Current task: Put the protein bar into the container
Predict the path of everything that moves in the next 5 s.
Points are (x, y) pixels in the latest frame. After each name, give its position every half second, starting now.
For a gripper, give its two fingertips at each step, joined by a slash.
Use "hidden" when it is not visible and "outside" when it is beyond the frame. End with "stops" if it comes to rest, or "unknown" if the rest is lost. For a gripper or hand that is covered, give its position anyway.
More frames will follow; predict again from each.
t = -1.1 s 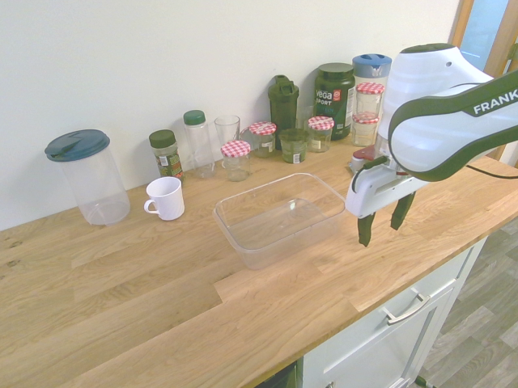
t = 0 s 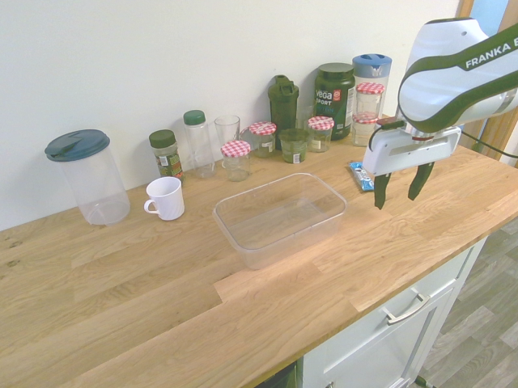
blue and silver protein bar: (363, 177) (363, 177) (363, 177) (363, 177) (363, 177) (363, 177) (363, 177) (361, 178) (360, 170) (361, 160) (343, 163)
white gripper with dark fingers: (379, 209)/(411, 200) (373, 194)/(404, 186) (362, 186)/(391, 180) (351, 185)/(379, 179) (348, 183)/(376, 178) (346, 183)/(373, 178) (345, 183)/(370, 178) (349, 181)/(366, 178) (352, 173)/(365, 170) (354, 164)/(365, 160) (336, 167)/(347, 162)

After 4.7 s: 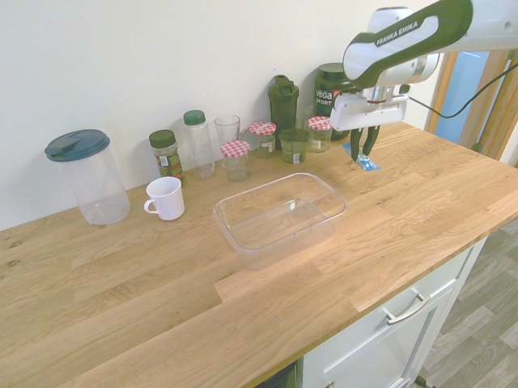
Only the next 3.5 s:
blue and silver protein bar: (361, 157) (334, 166) (306, 174) (299, 186) (294, 198) (296, 206) (298, 214) (299, 218)
white gripper with dark fingers: (355, 161)/(365, 157) (327, 170)/(338, 164) (300, 178)/(311, 172) (292, 190)/(304, 183) (288, 202)/(299, 195) (286, 207)/(301, 198) (285, 210)/(303, 201) (284, 212)/(304, 202)

